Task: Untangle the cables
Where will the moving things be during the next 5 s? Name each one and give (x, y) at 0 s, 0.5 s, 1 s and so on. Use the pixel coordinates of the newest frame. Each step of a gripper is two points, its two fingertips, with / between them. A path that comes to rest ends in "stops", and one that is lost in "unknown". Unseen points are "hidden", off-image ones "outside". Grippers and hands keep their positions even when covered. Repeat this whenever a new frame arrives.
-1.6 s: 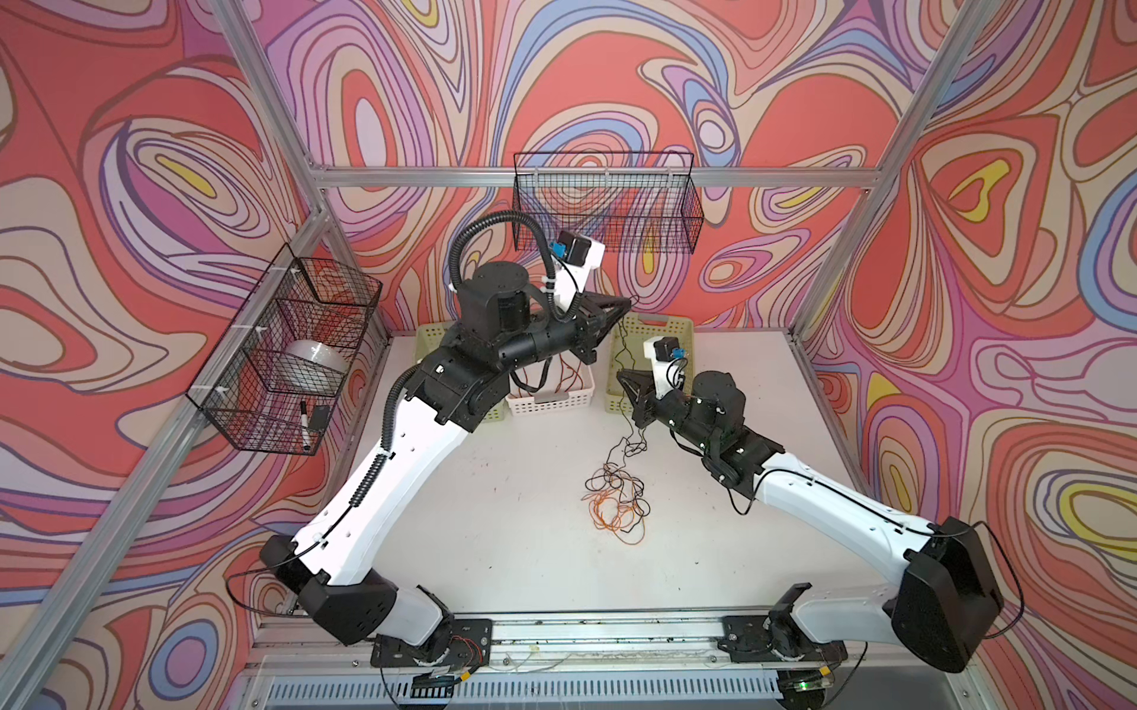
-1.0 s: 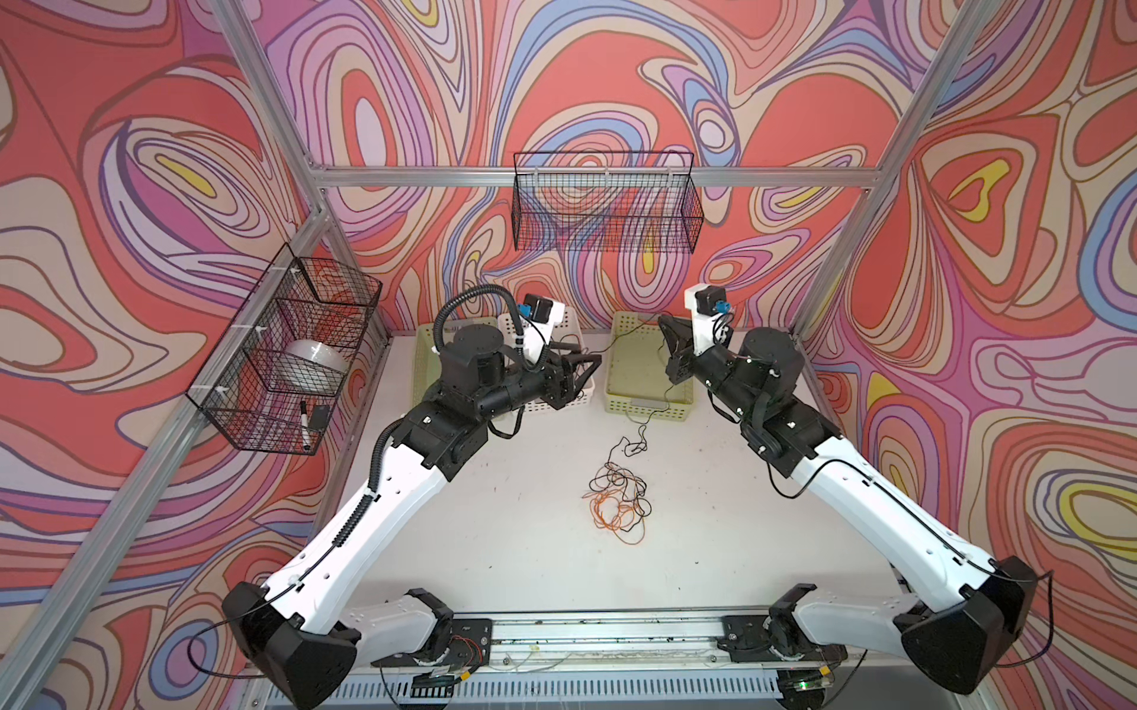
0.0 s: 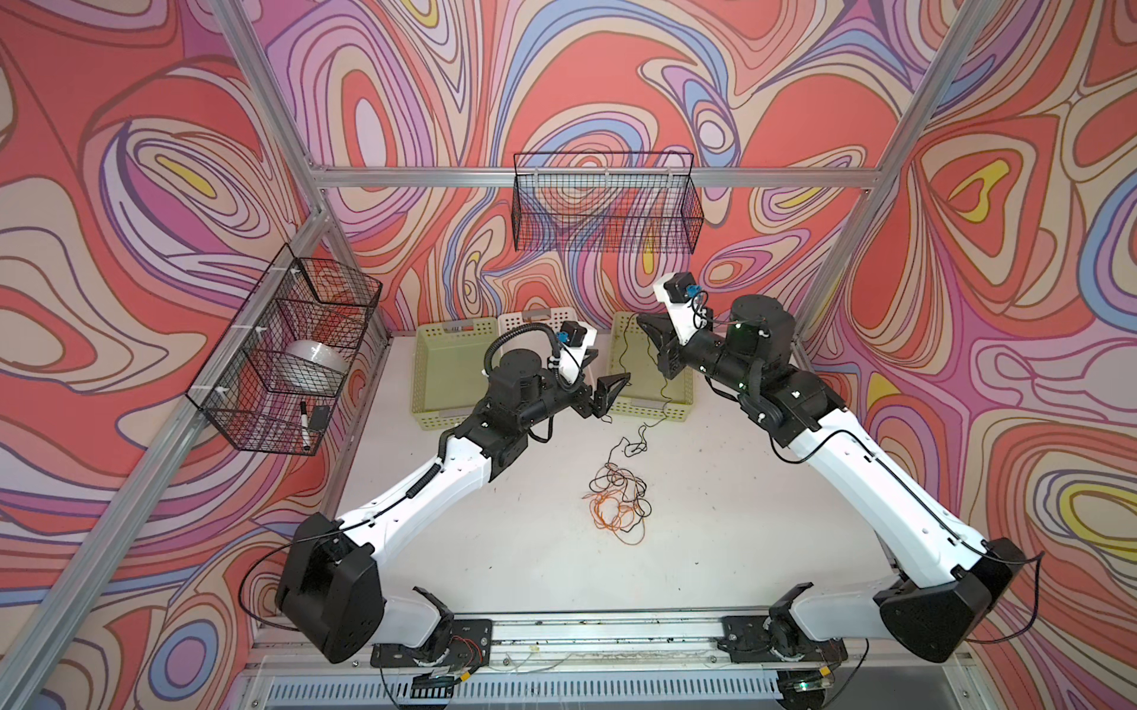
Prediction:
black cable: (647, 376) (655, 365) (663, 353) (640, 371) stops
robot's left gripper: (600, 353)/(629, 376) (603, 378)/(629, 397) (559, 408)/(598, 429) (568, 436)/(591, 451) (586, 447)/(601, 458) stops
robot's right gripper: (639, 319)/(639, 319) (658, 293)/(658, 293) (660, 289)/(660, 289) (655, 343)/(657, 342) (652, 354)/(677, 344) (647, 420)/(664, 415) (634, 452)/(645, 449) (634, 449)/(634, 449) (637, 434)/(640, 433) (634, 451)/(643, 448) (626, 445)/(632, 443)

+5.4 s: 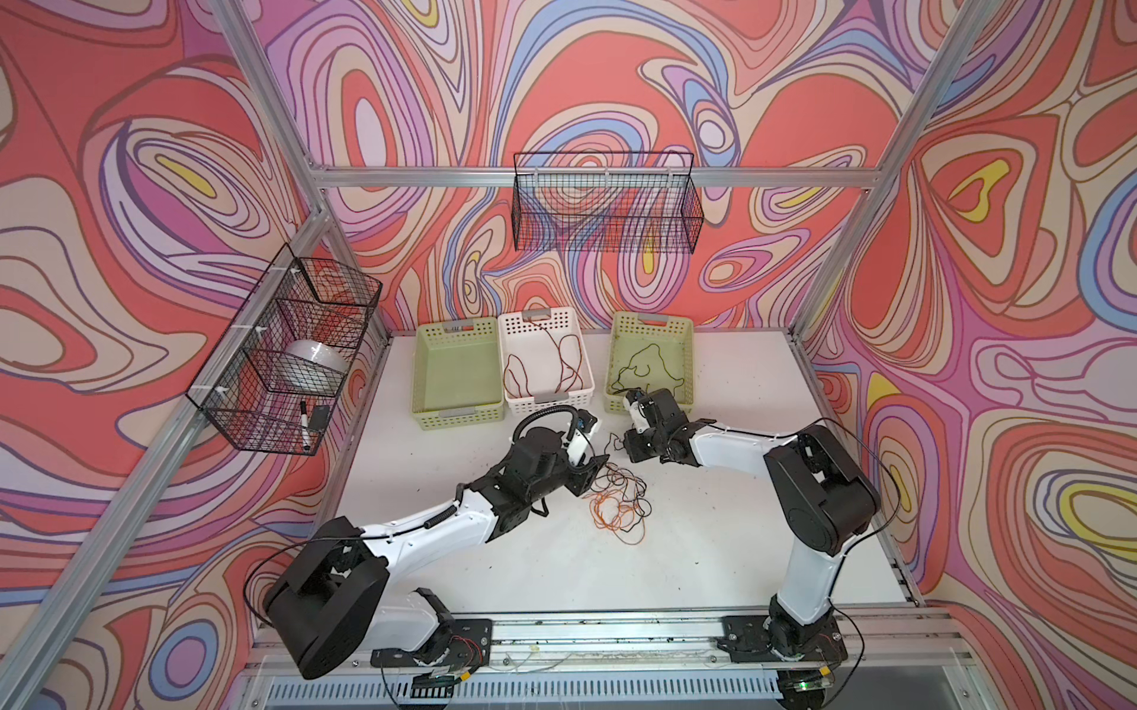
robot's left gripper: (588, 440)/(608, 457) (591, 437)/(611, 454) (598, 425)/(619, 443) (610, 420)/(623, 431) (612, 420)/(622, 427) (610, 426)/(620, 434) (611, 428)/(617, 434) (611, 426)/(617, 432) (613, 429)/(613, 430) (615, 406)/(615, 406) (625, 388)/(625, 388)
robot's right gripper: (624, 444)/(633, 442) (631, 441)/(631, 441) (629, 424)/(629, 424) (622, 428)/(622, 428) (623, 430)/(623, 430) (618, 427)/(618, 427) (616, 426)/(616, 426) (616, 430)/(616, 430) (615, 431)/(615, 431) (628, 428)/(640, 419) (621, 434)/(632, 423)

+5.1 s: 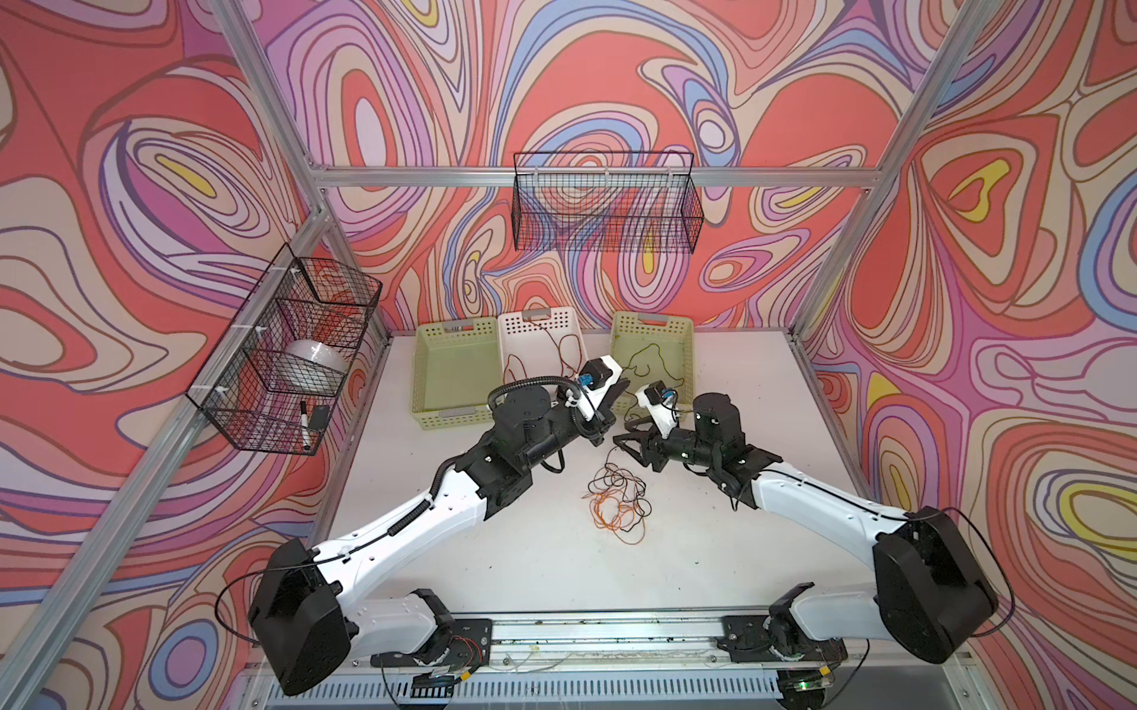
black cable: (615, 461) (615, 451) (617, 439) (619, 435) (622, 430) (618, 415) (606, 406) (613, 421) (620, 436) stops
black cable: (625, 501) (625, 501) (625, 501) (625, 501) (625, 501) (625, 488) (618, 453) (622, 456) stops
orange cable: (615, 511) (615, 511) (615, 511) (615, 511) (615, 511) (613, 504) (606, 485) (601, 485) stops
robot's left gripper: (628, 382)/(629, 383) (641, 345)/(641, 346) (648, 316)/(648, 316) (647, 318)/(647, 318) (651, 312)/(651, 312) (613, 323)/(613, 323) (542, 382)/(542, 382) (550, 399)/(573, 417) (610, 408)/(629, 435) (638, 409)/(640, 412) (639, 409)/(639, 409)
robot's right gripper: (614, 440)/(624, 428) (603, 440)/(613, 432) (594, 430)/(602, 424) (630, 432)/(645, 427) (594, 455)/(605, 444) (604, 416)/(604, 416) (614, 385)/(614, 385) (619, 401)/(619, 401) (618, 398)/(618, 398) (615, 396)/(615, 396) (636, 405)/(653, 390)

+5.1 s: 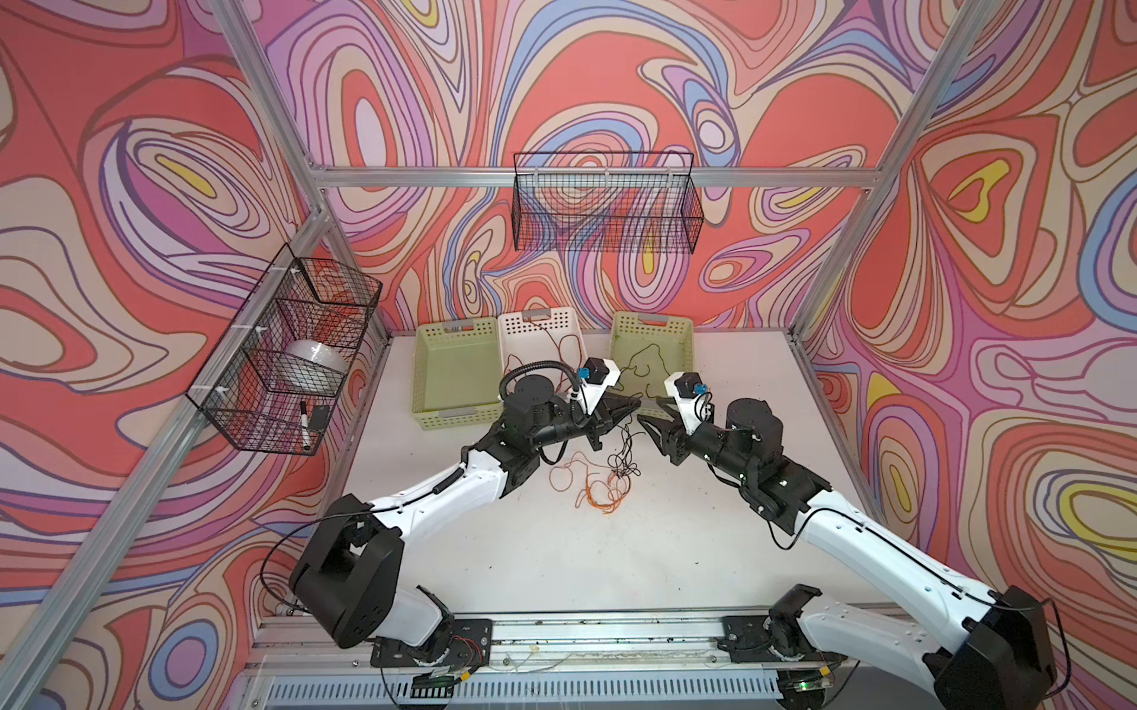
black cable: (624, 444) (621, 440) (625, 423) (629, 388) (619, 377) (614, 364) (627, 351) (640, 364) (652, 375) stops
robot's left gripper: (639, 403)/(640, 403) (647, 396)/(647, 396) (649, 383)/(649, 383) (644, 328)/(644, 328) (627, 283)/(627, 284) (607, 277)/(607, 277) (637, 266)/(637, 266) (663, 317)/(664, 317) (639, 331)/(673, 352) (619, 332)/(652, 352) (571, 373)/(610, 401)
robot's right gripper: (639, 416)/(655, 402) (623, 425)/(628, 421) (620, 434)/(620, 434) (622, 465)/(624, 464) (625, 469)/(638, 465) (638, 422)/(657, 415) (660, 421)/(678, 420) (680, 442)/(694, 443) (676, 459)/(694, 461) (653, 460)/(668, 461) (632, 457)/(645, 455)

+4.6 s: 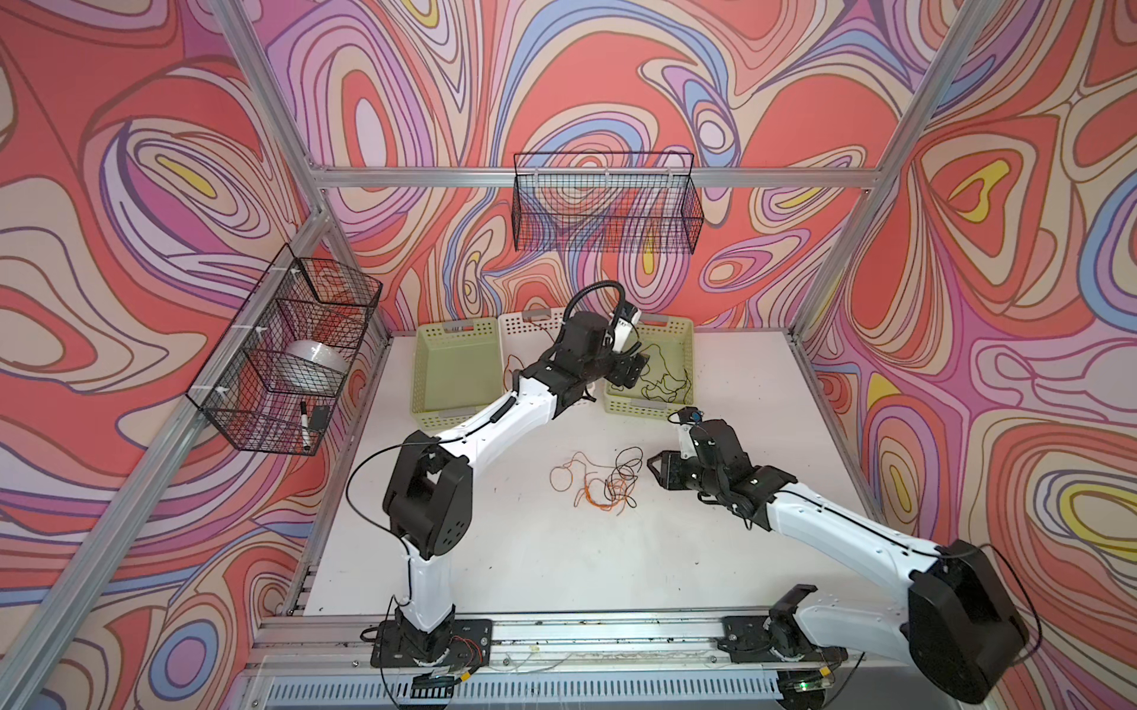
black cable: (622, 476) (622, 475) (624, 461) (625, 453) (625, 452) (625, 455) (626, 462) (623, 460) (614, 458) (613, 450) (619, 434)
robot's left gripper: (615, 337)/(648, 357) (566, 379)/(605, 406) (570, 418)/(593, 438) (598, 422)/(617, 442) (619, 414)/(630, 426) (623, 411)/(639, 432) (635, 422)/(635, 422) (642, 410)/(642, 411) (598, 411)/(607, 419) (573, 413)/(589, 425) (568, 419)/(592, 439)
robot's right gripper: (648, 462)/(663, 462) (631, 457)/(642, 454) (629, 430)/(629, 430) (630, 432)/(630, 432) (626, 441)/(626, 441) (630, 443)/(630, 443) (633, 444)/(634, 443) (634, 427)/(645, 422) (626, 448)/(637, 444) (612, 444)/(621, 440) (622, 400)/(622, 400)

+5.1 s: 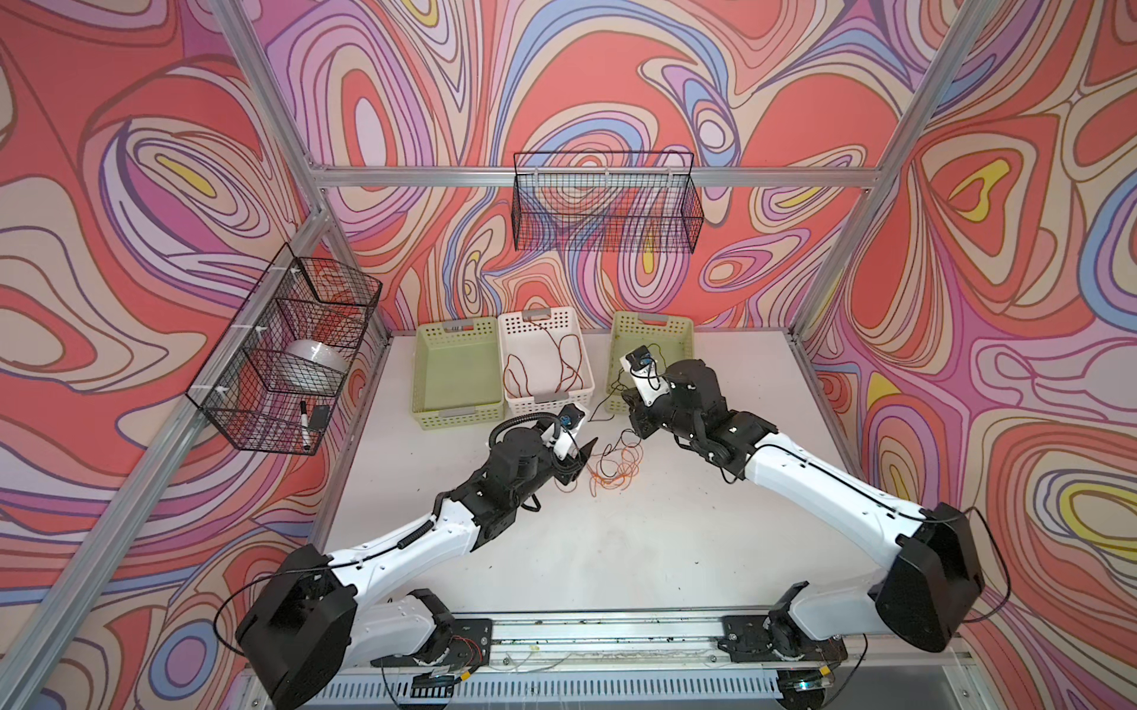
black cable: (620, 431) (627, 440) (627, 435) (628, 430) (636, 430) (642, 441) (642, 448) (641, 441) (652, 415) (654, 384) (648, 348)
robot's left gripper: (571, 418)/(595, 439) (600, 406)/(624, 430) (618, 413)/(640, 439) (647, 406)/(651, 411) (648, 407)/(649, 407) (651, 405)/(651, 405) (657, 407)/(657, 407) (667, 405)/(667, 405) (670, 370)/(670, 370) (657, 311)/(657, 312) (630, 245)/(630, 246)
robot's right gripper: (623, 396)/(623, 396) (625, 414)/(625, 414) (624, 397)/(624, 397) (620, 394)/(620, 394) (655, 387)/(675, 375) (653, 434)/(670, 425) (630, 431)/(643, 422) (629, 424)/(641, 421) (633, 448)/(644, 448) (635, 467)/(645, 468) (635, 465)/(646, 466)

